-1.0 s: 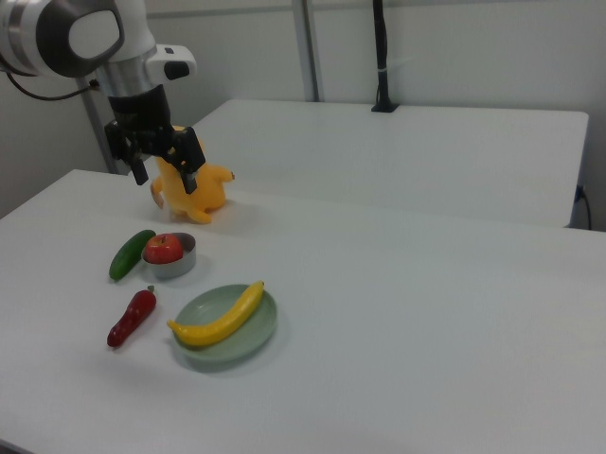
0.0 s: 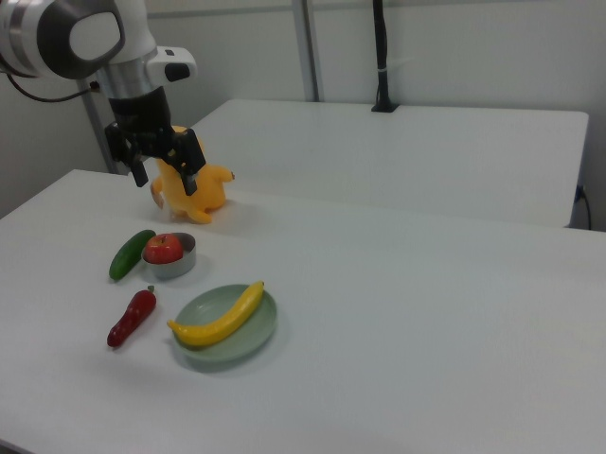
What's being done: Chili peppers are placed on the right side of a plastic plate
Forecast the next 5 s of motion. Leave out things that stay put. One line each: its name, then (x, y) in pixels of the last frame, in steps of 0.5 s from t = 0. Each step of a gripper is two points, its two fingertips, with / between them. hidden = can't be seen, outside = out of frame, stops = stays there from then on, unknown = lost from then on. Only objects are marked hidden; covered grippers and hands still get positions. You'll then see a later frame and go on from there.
red chili pepper: (133, 317) (133, 317) (133, 317) (133, 317) (133, 317) (133, 318) (135, 311) (136, 297) (140, 282) (166, 247) (197, 222)
gripper: (191, 193)/(147, 185) (188, 212)/(144, 204) (160, 253)/(115, 246) (146, 284)/(106, 276) (151, 302)/(115, 293) (153, 319)/(117, 311) (147, 323)/(133, 320) (148, 320)/(134, 317) (145, 288)/(131, 285) (152, 241)/(137, 236) (208, 223)/(192, 219)

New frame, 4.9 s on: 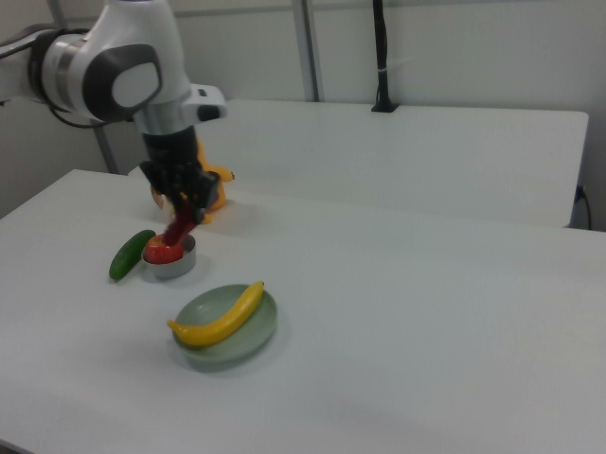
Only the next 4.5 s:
red chili pepper: (188, 217) (251, 256) (291, 300) (314, 345) stops
gripper: (197, 222)/(181, 217) (271, 255)/(252, 252) (313, 313)/(295, 310) (324, 351)/(306, 349) (328, 349)/(293, 342) (338, 297)/(292, 288) (326, 221)/(279, 208) (270, 183)/(233, 161) (202, 178)/(173, 159) (189, 183)/(148, 172)

